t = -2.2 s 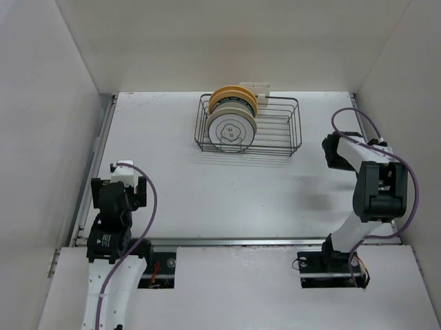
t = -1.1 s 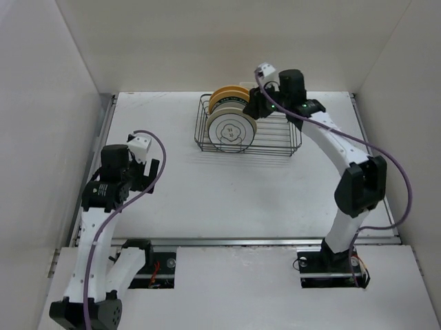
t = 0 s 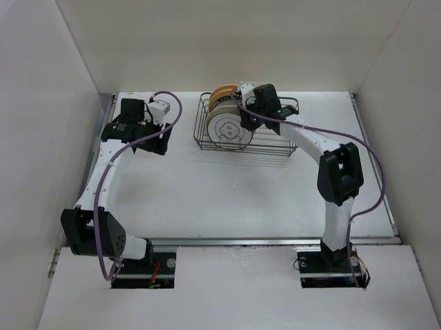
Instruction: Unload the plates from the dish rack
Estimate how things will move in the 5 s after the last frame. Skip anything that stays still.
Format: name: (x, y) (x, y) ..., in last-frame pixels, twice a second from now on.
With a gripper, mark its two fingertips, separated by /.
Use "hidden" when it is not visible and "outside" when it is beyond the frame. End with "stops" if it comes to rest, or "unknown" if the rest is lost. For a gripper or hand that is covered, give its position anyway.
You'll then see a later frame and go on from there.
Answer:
wire dish rack: (246, 124) (244, 122) (244, 122) (244, 122) (244, 122) (245, 123) (250, 124) (254, 126) (255, 129) stops
white plate with thin dark rim: (229, 131) (232, 119) (222, 138) (211, 168) (210, 184) stops
cream plate: (230, 126) (225, 118) (225, 118) (225, 118) (225, 118) (227, 120) (232, 123) (236, 124) (239, 113) (244, 108) (250, 144)
white plate with thin dark rim: (231, 120) (228, 113) (228, 113) (228, 113) (228, 113) (229, 115) (233, 118) (237, 120) hidden (240, 124) hidden
plate with green lettered rim: (232, 115) (231, 109) (231, 109) (231, 109) (231, 109) (231, 110) (234, 114) (238, 115) hidden (241, 120) hidden
yellow plate: (232, 108) (233, 102) (233, 102) (233, 102) (233, 102) (233, 104) (235, 107) (239, 109) (240, 111) hidden (242, 113)
yellow plate: (233, 103) (234, 98) (234, 98) (234, 98) (234, 98) (234, 99) (236, 102) (240, 105) (240, 107) hidden (243, 108)
robot's left gripper: (149, 142)/(166, 149) (144, 149)/(164, 156) (146, 148)/(167, 153) (176, 122)/(188, 121) (189, 124)/(191, 124) (190, 126)/(192, 126) (198, 136)/(200, 135) (204, 138)/(206, 137) (204, 143)/(208, 140) stops
robot's right gripper: (243, 124)/(244, 123) (247, 118)/(247, 118) (236, 118)/(236, 118) (225, 171)/(226, 171) (224, 180)/(229, 176) (225, 166)/(234, 157) (238, 118)/(251, 110) (241, 114)/(247, 110) (250, 108)/(251, 107) (270, 83)/(271, 82) (268, 150)/(269, 150)

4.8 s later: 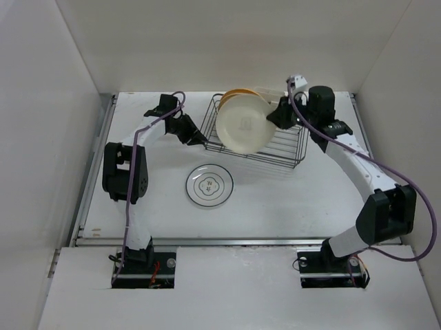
wire dish rack: (256, 130) (256, 130) (256, 130) (256, 130) (254, 130) (255, 120) stops
cream plate: (246, 124) (256, 180) (262, 195) stops
robot's left gripper: (204, 142)/(206, 140) (205, 142)/(206, 139) (205, 142)/(207, 139) (200, 144)/(205, 140) (195, 132)/(203, 131) (186, 138)/(195, 138) (170, 132)/(179, 131) (161, 132)/(170, 132) (159, 132)/(168, 132) (159, 133)/(168, 133) (159, 136)/(168, 136)
robot's right gripper: (267, 117)/(268, 117) (276, 178)/(276, 178) (281, 194)/(288, 197) (291, 161)/(306, 170) (303, 153)/(305, 154) (303, 131)/(309, 131) (291, 95)/(311, 94) (250, 115)/(257, 111) (250, 112)/(257, 109) (251, 112)/(258, 108) (253, 109)/(260, 106)

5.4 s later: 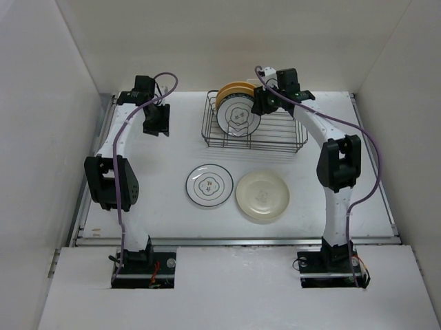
white plate with thin dark rim: (238, 116) (236, 114) (232, 111) (230, 109) (234, 110) (236, 110) (239, 106) (244, 93) (233, 105) (203, 167) (205, 176)
robot's left gripper: (159, 134)/(168, 134) (158, 135)/(168, 135) (168, 131)/(177, 132) (186, 130)/(197, 131) (187, 124)/(201, 125) (191, 126)/(205, 125) (186, 119)/(200, 118) (179, 117)/(194, 117) (159, 115)/(175, 113) (140, 132)/(158, 132) (136, 135)/(155, 136)
robot's right gripper: (251, 111)/(258, 108) (255, 110)/(257, 109) (249, 116)/(255, 114) (245, 116)/(250, 116) (244, 111)/(254, 109) (250, 110)/(252, 110) (253, 107)/(255, 106) (257, 98)/(259, 97) (249, 104)/(250, 103) (219, 162)/(219, 161) (216, 167)/(225, 161)

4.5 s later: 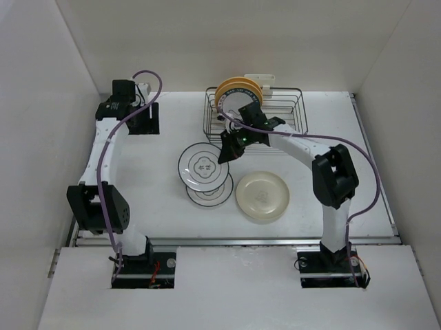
white plate with thin dark rim: (203, 167) (205, 176) (207, 185) stops
robot's right gripper: (219, 162)/(219, 161) (216, 167)/(225, 161) (213, 154)/(224, 145) (235, 92)/(251, 88) (243, 92)/(258, 88) (244, 100)/(260, 96) (248, 94)/(265, 89) (243, 99)/(253, 95) (245, 100)/(256, 96) (246, 107)/(256, 103) (253, 95)/(265, 90)

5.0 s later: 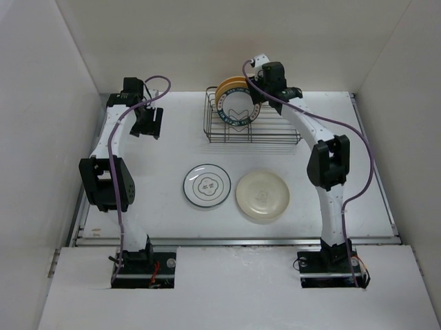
wire dish rack: (255, 114) (255, 114) (255, 114) (255, 114) (252, 115) (249, 115) (249, 115) (249, 115) (249, 115) (249, 115) (246, 113)
plate with green lettered rim: (238, 107) (238, 107) (238, 107) (238, 107) (233, 103) (234, 93) (226, 118) (207, 173) (205, 186) stops
robot's left gripper: (140, 135)/(157, 137) (142, 138)/(159, 140) (142, 140)/(159, 142) (141, 140)/(158, 142) (140, 138)/(157, 140) (139, 142)/(156, 144) (138, 140)/(156, 142) (142, 140)/(160, 142) (142, 145)/(160, 147) (138, 144)/(156, 146) (138, 140)/(156, 143)
robot's right gripper: (253, 95)/(265, 90) (252, 100)/(263, 94) (248, 103)/(260, 97) (248, 105)/(262, 98) (247, 106)/(250, 105) (250, 103)/(251, 103) (248, 87)/(248, 86) (223, 174)/(223, 174) (221, 163)/(235, 153) (286, 96)/(307, 103) (294, 119)/(294, 119)

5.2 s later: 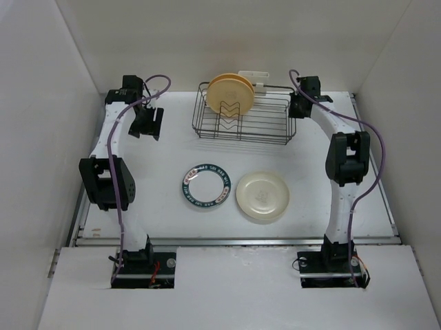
wire dish rack: (245, 112) (243, 118) (241, 119) (241, 119) (241, 119) (241, 119) (240, 122) (240, 122) (240, 122) (241, 125) (242, 127)
yellow plate: (230, 97) (225, 105) (224, 106) (224, 106) (224, 106) (224, 106) (225, 108) (225, 107) (224, 102) (226, 103) (229, 104)
yellow plate: (231, 92) (225, 100) (224, 101) (224, 101) (224, 101) (224, 101) (225, 102) (225, 102) hidden hidden (229, 105)
robot's left gripper: (141, 136)/(158, 139) (159, 130)/(175, 133) (161, 132)/(177, 135) (161, 133)/(177, 136) (169, 125)/(185, 128) (182, 133)/(193, 135) (190, 133)/(192, 134) stops
robot's right gripper: (291, 116)/(291, 116) (286, 117)/(286, 117) (284, 119)/(285, 119) (276, 118)/(294, 121) (243, 98)/(254, 93) (238, 106)/(245, 103) (242, 99)/(250, 96) (242, 98)/(247, 96) (244, 100)/(244, 100) (247, 101)/(247, 101) (250, 102)/(251, 102)

